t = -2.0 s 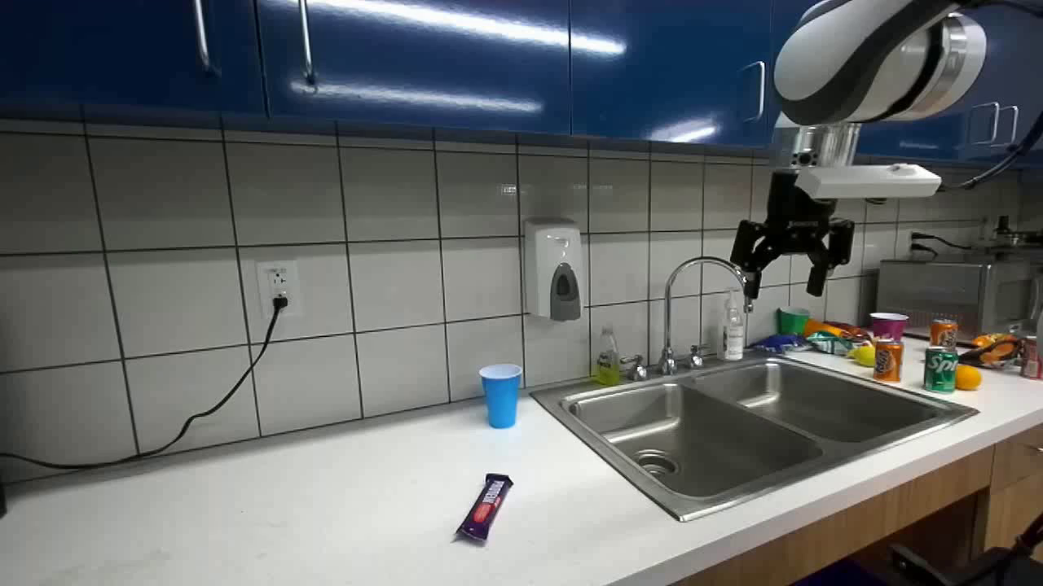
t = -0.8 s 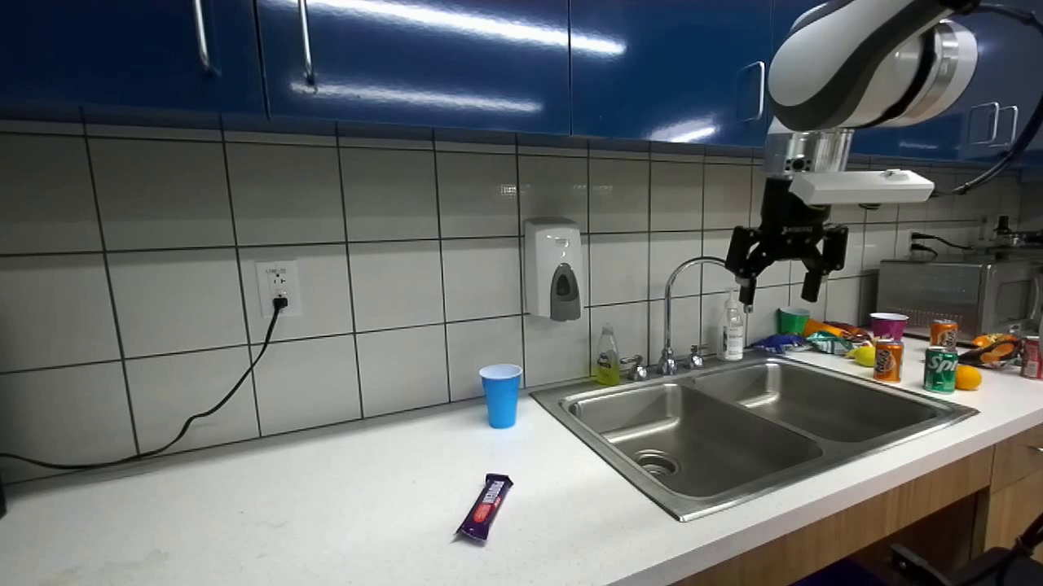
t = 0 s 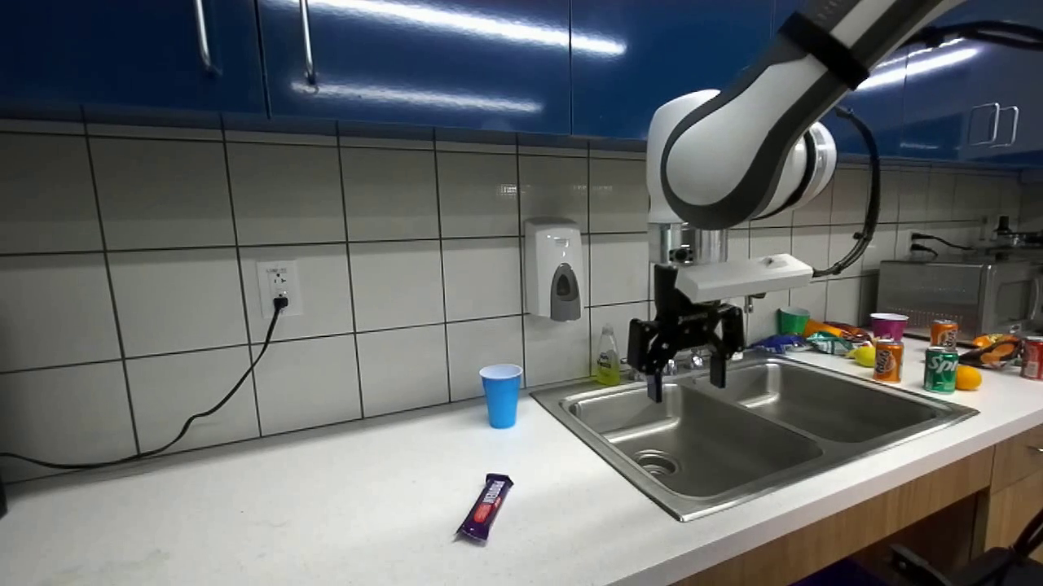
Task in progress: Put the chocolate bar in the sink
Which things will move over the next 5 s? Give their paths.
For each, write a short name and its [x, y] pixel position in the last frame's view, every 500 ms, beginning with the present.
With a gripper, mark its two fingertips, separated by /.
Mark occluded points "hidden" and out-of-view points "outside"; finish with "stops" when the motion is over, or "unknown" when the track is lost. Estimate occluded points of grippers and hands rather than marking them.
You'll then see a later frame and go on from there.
gripper: [712, 384]/[657, 399] [662, 443]/[605, 463] [607, 469]/[544, 486] [560, 493]/[495, 512] [519, 510]/[453, 526] [496, 502]/[432, 512] [510, 488]/[452, 494] [517, 492]/[461, 497] [520, 490]/[465, 494] [525, 491]/[470, 496] [523, 497]/[478, 501]

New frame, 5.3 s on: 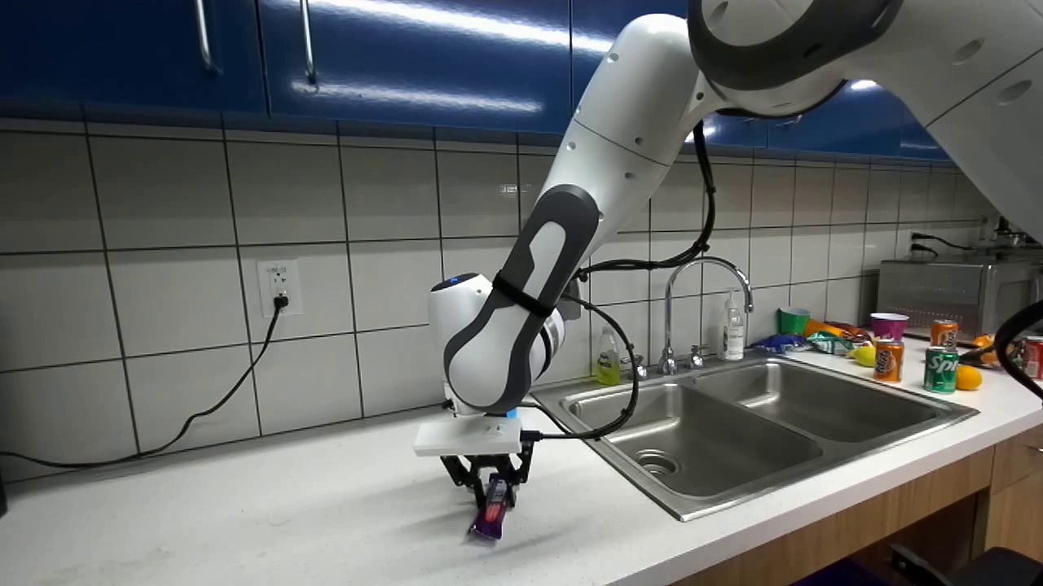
purple chocolate bar: [492, 508] [494, 508] [508, 479] [523, 448] [559, 417] [608, 394] [649, 384] [676, 388] [690, 406] [701, 436] [700, 460]
gripper: [513, 500]/[483, 502] [508, 500]/[485, 502] [506, 487]/[482, 488] [517, 443]/[494, 445] [567, 415]/[545, 419] [616, 392]/[594, 395] [657, 380]/[636, 383] [684, 382]/[663, 384] [696, 403]/[675, 405] [708, 434]/[687, 435] [707, 456]/[687, 458]

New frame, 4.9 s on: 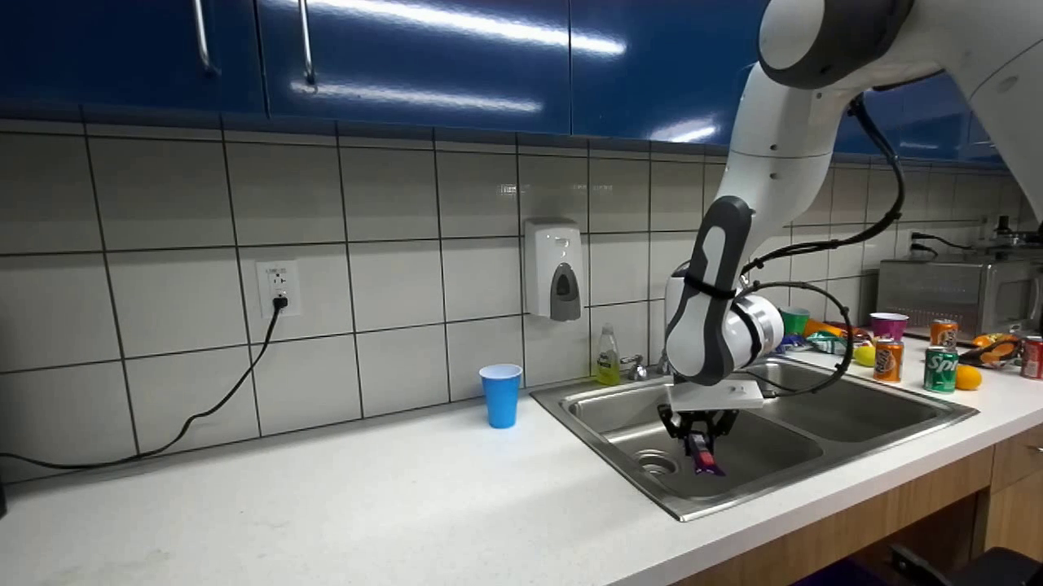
purple chocolate bar: [702, 454] [696, 474] [694, 483] [696, 489] stops
gripper: [708, 451]/[688, 452] [703, 469]/[683, 470] [703, 479]/[684, 480] [706, 490]/[687, 491] [708, 496]/[689, 498] [716, 493]/[685, 496] [708, 466]/[665, 471] [701, 429]/[657, 433] [705, 416]/[662, 427] [699, 406]/[657, 421] [700, 408]/[657, 423]

